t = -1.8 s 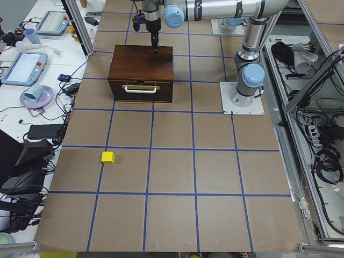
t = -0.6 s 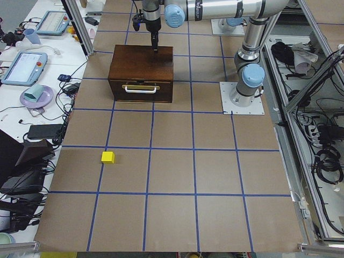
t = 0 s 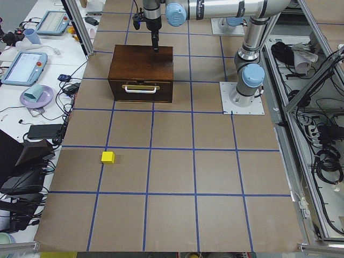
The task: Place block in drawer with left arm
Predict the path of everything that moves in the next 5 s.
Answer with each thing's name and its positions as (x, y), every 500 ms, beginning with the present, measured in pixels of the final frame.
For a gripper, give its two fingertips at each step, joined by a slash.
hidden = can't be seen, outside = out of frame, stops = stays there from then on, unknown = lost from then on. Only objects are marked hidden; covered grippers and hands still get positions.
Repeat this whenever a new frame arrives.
robot's left gripper: (157, 53)/(157, 42) (157, 52)/(157, 42) (158, 53)/(158, 42) (156, 56)/(156, 45) (153, 63)/(152, 51) (147, 75)/(147, 62) (143, 92)/(144, 77) (137, 102)/(140, 87) (137, 107)/(140, 92) (139, 106)/(141, 90) (140, 105)/(142, 90)

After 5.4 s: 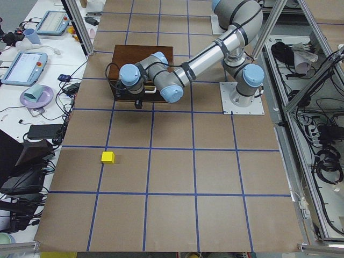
robot's left gripper: (141, 105)/(142, 90) (140, 104)/(141, 89) (140, 105)/(141, 90) (141, 106)/(142, 92) (141, 107)/(142, 93) (140, 109)/(142, 94) (140, 110)/(142, 96) (140, 111)/(142, 97) stops

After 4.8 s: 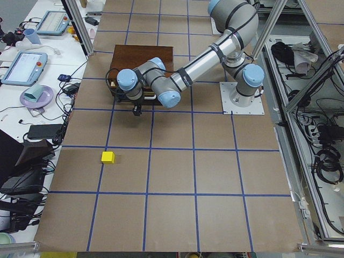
wooden drawer with white handle: (141, 84) (141, 85) (141, 86) (140, 88) (140, 89) (140, 90) (140, 91) (140, 92) (140, 93) stops
robot's left gripper: (140, 113)/(143, 98) (140, 114)/(143, 100) (139, 115)/(142, 100) (140, 116)/(143, 101) (140, 119)/(143, 104) (139, 120)/(142, 105) (136, 121)/(140, 106) (135, 122)/(139, 107) (135, 125)/(139, 109) (133, 127)/(138, 111) (132, 128)/(137, 112)

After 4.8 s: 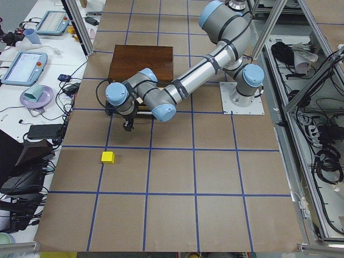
yellow block: (108, 157) (108, 157) (108, 157) (108, 157) (108, 157) (108, 157) (108, 157) (109, 146) (110, 134) (116, 111) (123, 90)
robot's left gripper: (133, 128)/(137, 112) (128, 130)/(133, 115) (118, 143)/(123, 128) (114, 157)/(118, 141) (109, 164)/(113, 148) (108, 165)/(111, 149) (107, 163)/(109, 151) (104, 158)/(106, 148) (106, 143)/(108, 133) (115, 112)/(116, 103) (123, 95)/(124, 86)

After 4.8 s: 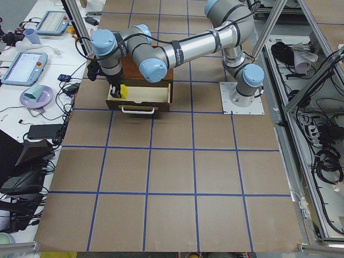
yellow block: (121, 91) (128, 87) (131, 89) (133, 92) (135, 95) stops
robot's left gripper: (120, 96)/(122, 87) (127, 91)/(128, 83) (128, 96)/(129, 88) (132, 98)/(133, 89) (135, 99)/(136, 90) (135, 98)/(137, 84) (132, 86)/(134, 72) (137, 65)/(138, 52) (146, 54)/(146, 42) (153, 50)/(154, 39) (155, 50)/(156, 39)

